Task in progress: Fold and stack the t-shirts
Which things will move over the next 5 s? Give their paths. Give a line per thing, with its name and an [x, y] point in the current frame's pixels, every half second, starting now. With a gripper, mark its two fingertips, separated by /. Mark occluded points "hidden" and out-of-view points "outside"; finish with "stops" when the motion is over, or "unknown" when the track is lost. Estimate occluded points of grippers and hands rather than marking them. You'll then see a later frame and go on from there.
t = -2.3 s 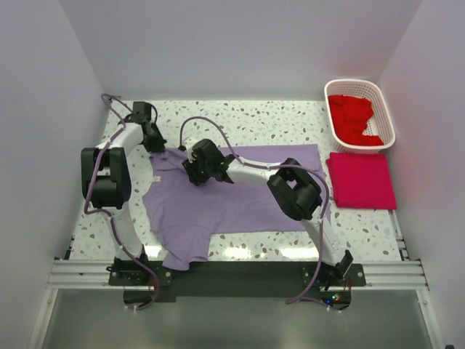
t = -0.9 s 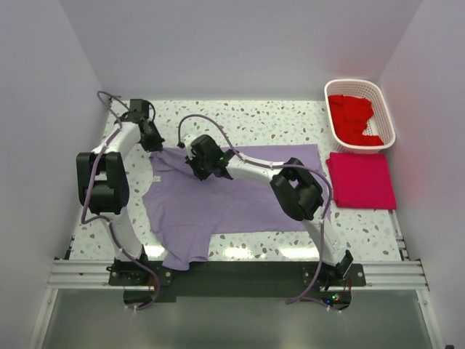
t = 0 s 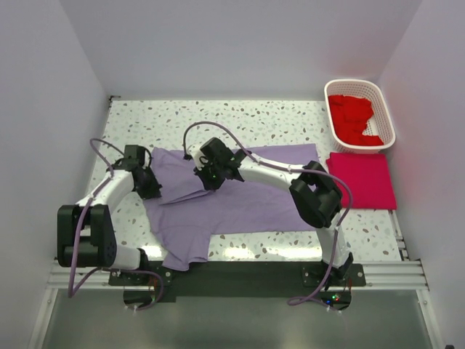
purple t-shirt: [231, 197] [231, 197] [231, 197] [230, 194] [230, 193] [230, 193] [231, 173] [229, 164] stops
robot's left gripper: [160, 195]/[160, 195] [146, 175]/[155, 170] [158, 157]/[159, 156] [155, 153]/[156, 152] [150, 147]/[157, 142] [166, 165]/[174, 162] [166, 142]/[175, 138] [153, 143]/[168, 135] [142, 195]/[155, 186] [144, 193]/[153, 186] [150, 193]/[152, 192]
robot's right gripper: [206, 188]/[206, 188] [219, 181]/[226, 174] [285, 148]/[294, 149] [302, 149]/[311, 152] [298, 152]/[309, 155] [288, 163]/[299, 165] [283, 143]/[294, 145] [285, 143]/[298, 145] [285, 175]/[298, 176] [288, 187]/[301, 188] [293, 185]/[306, 187]

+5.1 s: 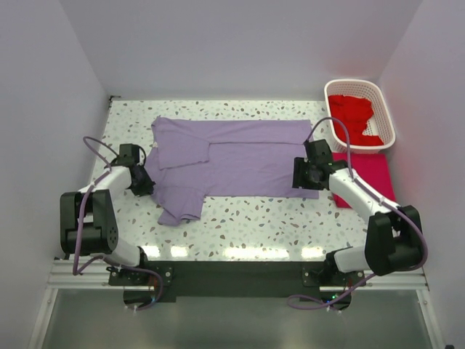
purple t-shirt: [229, 164] [227, 165] [227, 165] [227, 165] [224, 168] [225, 159] [226, 155] stops
robot's left gripper: [150, 193]/[151, 192] [144, 193]/[144, 193] [144, 193]/[144, 193] [144, 192]/[144, 192] [138, 186]/[138, 186] [141, 161]/[141, 161] [147, 154]/[147, 154] [147, 154]/[147, 154] [142, 155]/[151, 150] [150, 177]/[165, 171] [163, 192]/[174, 190]
robot's right gripper: [294, 185]/[307, 186] [314, 187]/[324, 190] [311, 195]/[319, 197] [314, 197]/[314, 197] [319, 184]/[319, 184] [315, 164]/[315, 164] [314, 158]/[314, 158] [315, 158]/[315, 158] [310, 158]/[318, 160] [294, 159]/[311, 161] [271, 193]/[288, 191]

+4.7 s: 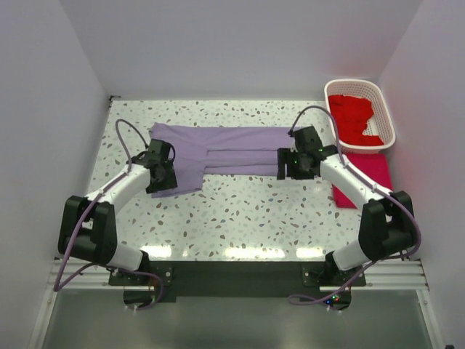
purple t-shirt: [226, 155] [227, 154] [228, 154] [230, 152] [232, 151] [232, 151] [232, 151] [232, 177] stops
robot's left gripper: [158, 191]/[172, 187] [165, 192]/[175, 190] [172, 170]/[172, 170] [176, 122]/[176, 122] [173, 120]/[181, 119] [152, 134]/[167, 129] [153, 165]/[160, 163] [147, 206]/[156, 202] [147, 181]/[158, 173] [157, 165]/[162, 160] [159, 168]/[165, 161]
robot's right gripper: [279, 177]/[296, 177] [270, 194]/[286, 193] [269, 194]/[284, 193] [266, 171]/[279, 170] [272, 157]/[284, 157] [280, 159]/[291, 160] [283, 161]/[291, 163] [298, 192]/[309, 196] [259, 180]/[269, 178] [209, 179]/[216, 173] [186, 181]/[192, 175]

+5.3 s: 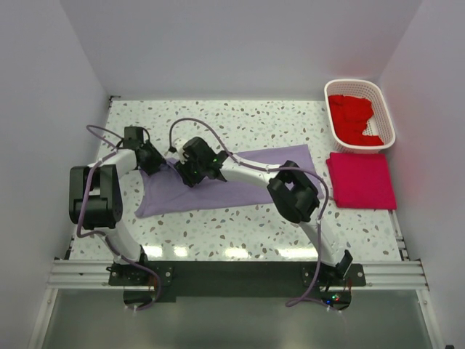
robot's left gripper: [159, 169]/[166, 163] [159, 169]/[165, 162] [156, 169]/[164, 161] [154, 164]/[162, 156] [159, 170]/[164, 165] [162, 166]/[163, 166] [154, 152]/[154, 152] [153, 154]/[153, 154] [155, 166]/[155, 166] [150, 168]/[150, 168] [154, 181]/[154, 181]
robot's right gripper: [184, 182]/[189, 177] [188, 180]/[190, 178] [190, 178]/[190, 178] [195, 169]/[195, 169] [196, 168]/[196, 168] [196, 168]/[196, 168] [197, 164]/[197, 164] [198, 158]/[198, 158] [199, 163]/[199, 163] [201, 172]/[201, 172] [200, 178]/[200, 178]

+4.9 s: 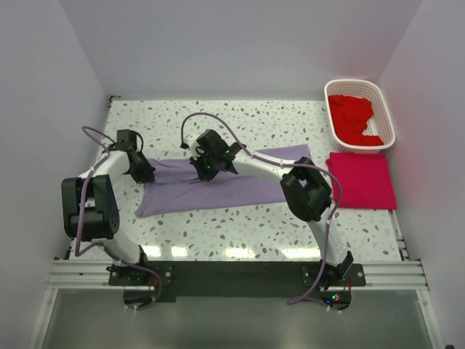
purple t-shirt: [231, 180] [231, 180] [231, 180] [231, 179] [230, 178] [231, 179] [235, 187] [243, 194] [243, 194] [243, 193] [238, 185]
robot's left gripper: [154, 180]/[154, 180] [150, 183]/[155, 179] [156, 172]/[159, 170] [160, 171]/[163, 168] [159, 158]/[169, 152] [162, 196]/[172, 189] [172, 157]/[183, 152] [197, 133]/[214, 131] [195, 133]/[204, 131] [205, 161]/[211, 160] [215, 138]/[225, 136]
robot's right gripper: [200, 177]/[200, 177] [203, 185]/[206, 182] [190, 176]/[193, 174] [203, 169]/[206, 168] [235, 162]/[245, 158] [256, 188]/[266, 183] [239, 223]/[248, 217] [217, 223]/[225, 216] [244, 238]/[247, 235] [241, 246]/[244, 244] [215, 233]/[218, 231]

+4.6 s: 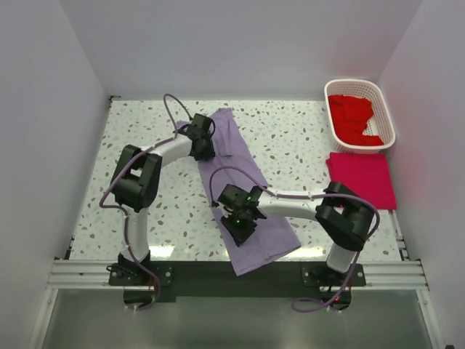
purple t-shirt: [243, 193] [236, 183] [230, 174] [230, 174] [230, 174] [230, 175] [230, 175] [233, 191] [231, 168] [230, 159] [230, 158]
robot's left gripper: [207, 158]/[213, 156] [213, 134]/[226, 132] [188, 140]/[206, 136] [181, 219]/[197, 216] [188, 228]/[204, 225] [196, 236]/[206, 235] [203, 240]/[204, 240] [204, 258]/[204, 258] [204, 181]/[204, 181] [200, 165]/[200, 165] [202, 161]/[203, 161]
robot's right gripper: [238, 245]/[240, 243] [212, 229]/[216, 226] [250, 217]/[261, 212] [265, 235]/[273, 233] [264, 238]/[268, 237] [265, 239]/[265, 239] [265, 241]/[265, 241] [271, 257]/[271, 257] [264, 187]/[264, 187] [264, 167]/[264, 167] [263, 164]/[263, 164]

